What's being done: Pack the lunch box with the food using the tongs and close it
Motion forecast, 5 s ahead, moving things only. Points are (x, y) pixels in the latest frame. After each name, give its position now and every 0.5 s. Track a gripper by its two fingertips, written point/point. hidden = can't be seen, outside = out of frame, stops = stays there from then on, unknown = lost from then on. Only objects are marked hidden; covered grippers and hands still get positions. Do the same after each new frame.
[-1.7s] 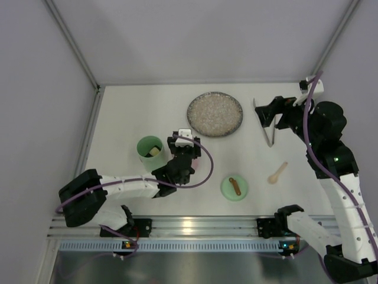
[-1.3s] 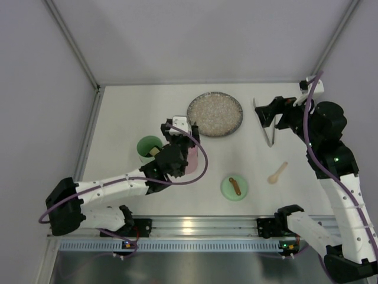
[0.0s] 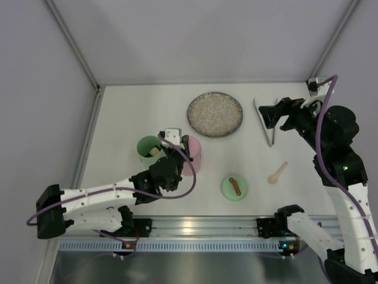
green lid with brown strap: (234, 188) (234, 188) (234, 188) (234, 188) (234, 188) (234, 188) (234, 188) hidden hidden hidden (226, 184)
robot's left gripper: (187, 136)/(187, 136) (188, 152)/(188, 152) (192, 130)/(192, 130) (196, 146)/(196, 146) (192, 144)/(195, 144) (197, 129)/(216, 130) (218, 162)/(240, 164) (226, 180)/(243, 182) (232, 185)/(241, 187) (233, 184)/(237, 185) (226, 182)/(229, 184)
robot's right gripper: (261, 106)/(282, 103) (260, 107)/(282, 103) (261, 105)/(282, 102) (261, 106)/(282, 102) (261, 106)/(282, 102) (267, 108)/(289, 106) (282, 118)/(308, 121) (284, 121)/(311, 124) (283, 123)/(309, 125) stops

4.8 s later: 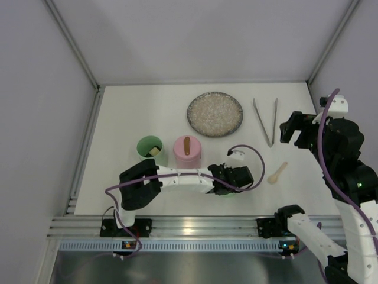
green lid with brown strap: (227, 184) (218, 172) (201, 151) (156, 131) (148, 142) (150, 144) (150, 145) stops
robot's left gripper: (226, 183)/(230, 184) (227, 179)/(230, 180) (204, 148)/(206, 149) (157, 128)/(158, 127) (148, 137)/(150, 136) (151, 143)/(152, 142) (149, 143)/(150, 143) (146, 143)/(148, 141) (142, 143)/(149, 138) (137, 137)/(147, 131) (128, 111)/(139, 107)
robot's right gripper: (282, 124)/(308, 126) (281, 124)/(307, 126) (281, 122)/(307, 123) (278, 120)/(304, 121) (274, 120)/(299, 119) (274, 120)/(299, 119) (273, 120)/(298, 119) (272, 120)/(296, 119) stops

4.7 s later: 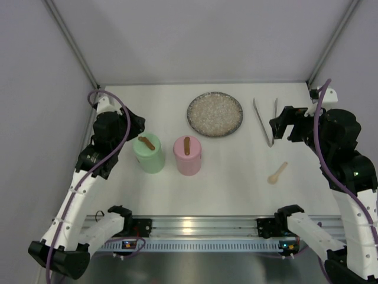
robot's left gripper: (135, 123)/(143, 119) (139, 115)/(152, 112) (134, 142)/(142, 137) (132, 133)/(145, 126) (135, 147)/(144, 141) (140, 143)/(147, 136) (139, 143)/(155, 132) (135, 131)/(156, 121) (114, 136)/(138, 128) (117, 150)/(141, 145) (117, 151)/(141, 147)
robot's right gripper: (271, 120)/(295, 119) (270, 118)/(294, 117) (269, 117)/(292, 115) (269, 117)/(293, 115) (269, 118)/(293, 115) (269, 119)/(292, 116) (269, 119)/(292, 116) (264, 123)/(287, 123) (268, 136)/(290, 146) (270, 162)/(281, 173) (273, 175)/(280, 184)

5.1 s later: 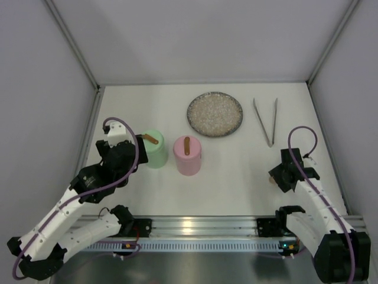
small beige spoon: (277, 174) (277, 174) (275, 171) (281, 140) (232, 137) (179, 156) (148, 162) (141, 163) (141, 158) (144, 152) (144, 149)
robot's left gripper: (117, 151)/(141, 147) (117, 151)/(141, 147) (116, 151)/(140, 147) (112, 150)/(137, 145) (93, 151)/(114, 137) (85, 152)/(106, 137) (75, 158)/(95, 140) stops
robot's right gripper: (273, 175)/(280, 184) (274, 179)/(276, 183) (274, 177)/(274, 177) (281, 150)/(282, 150) (233, 140)/(233, 140) (181, 169)/(181, 169) (149, 172)/(149, 172) (143, 172)/(143, 172) (143, 166)/(143, 167) (145, 160)/(145, 161) (146, 159)/(146, 159)

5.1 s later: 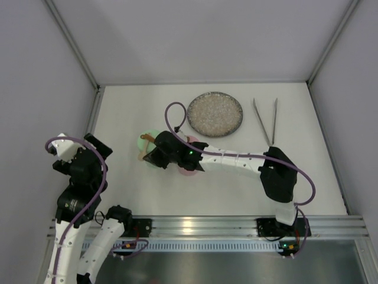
small beige spoon: (144, 149) (147, 144) (147, 142) stops
robot's left gripper: (78, 158)/(97, 141) (78, 158)/(98, 141) (78, 158)/(98, 141) (78, 158)/(98, 141) (79, 158)/(98, 141) (83, 156)/(103, 140) (87, 148)/(110, 136) (80, 152)/(106, 142) (82, 158)/(108, 152) (83, 159)/(110, 153) (87, 160)/(113, 154)
robot's right gripper: (145, 157)/(146, 158) (148, 153)/(148, 153) (148, 150)/(148, 151) (145, 146)/(147, 149) (141, 144)/(150, 152) (143, 135)/(155, 144) (212, 109)/(233, 112) (263, 127)/(291, 129) (278, 139)/(306, 140) (290, 143)/(318, 147) (289, 144)/(318, 148)

